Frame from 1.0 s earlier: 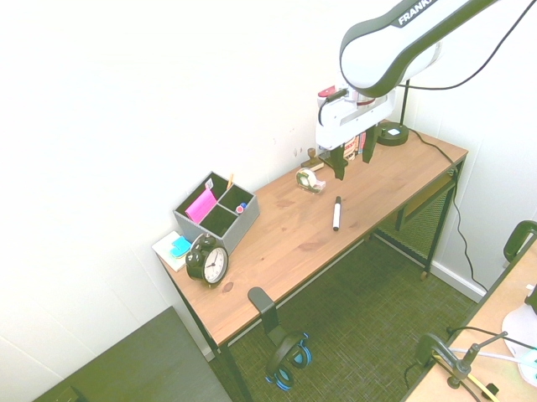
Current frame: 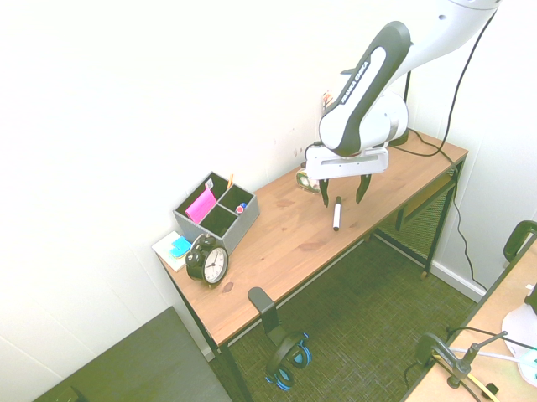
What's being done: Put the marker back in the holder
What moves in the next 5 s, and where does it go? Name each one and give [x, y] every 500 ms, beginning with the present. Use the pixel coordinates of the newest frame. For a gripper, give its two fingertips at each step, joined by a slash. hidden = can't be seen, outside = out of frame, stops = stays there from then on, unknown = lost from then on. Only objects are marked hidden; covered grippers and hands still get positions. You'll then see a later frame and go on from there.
black and white marker: [336, 214] [336, 214] [335, 214] [325, 214] [314, 215] [291, 217] [241, 222] [226, 227] [223, 231] [219, 235] [219, 235]
robot gripper: [326, 207]/[357, 203] [324, 215]/[351, 212] [321, 222]/[344, 220] [315, 221]/[332, 219] [309, 219]/[319, 218] [287, 220]/[294, 220] [236, 226]/[243, 226] [220, 225]/[232, 225] [218, 222]/[235, 222] [215, 218]/[238, 219] [269, 188]/[297, 179]

